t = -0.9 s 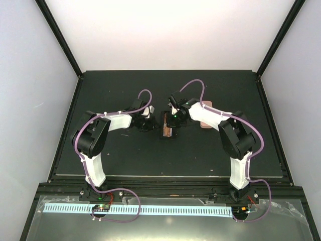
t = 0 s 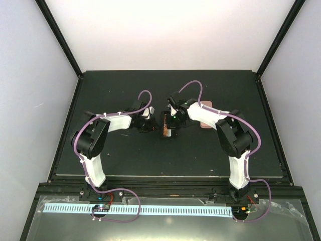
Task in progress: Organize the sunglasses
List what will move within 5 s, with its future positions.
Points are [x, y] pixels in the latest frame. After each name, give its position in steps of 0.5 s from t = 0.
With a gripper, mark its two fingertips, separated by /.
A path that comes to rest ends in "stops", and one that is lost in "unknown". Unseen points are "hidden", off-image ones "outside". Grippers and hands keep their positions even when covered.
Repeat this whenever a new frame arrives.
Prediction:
black glasses case: [169, 125] [169, 125] [168, 125] [167, 125] [167, 125] [167, 126] [168, 124] [179, 119] [182, 117] stops
robot's left gripper: [157, 129]/[160, 128] [156, 127]/[159, 126] [156, 128]/[159, 127] [157, 131]/[160, 130] [156, 130]/[159, 129] [146, 119]/[150, 118] [142, 121]/[147, 120] [141, 120]/[146, 119] [133, 121]/[142, 119] [109, 115]/[127, 116] [86, 117]/[108, 120]
robot's right gripper: [168, 128]/[169, 128] [167, 121]/[171, 122] [179, 123]/[184, 123] [168, 126]/[175, 126] [166, 128]/[174, 128] [164, 128]/[174, 127] [163, 129]/[172, 128] [178, 120]/[186, 121] [179, 114]/[193, 114] [208, 109]/[229, 111] [245, 116]/[268, 124]

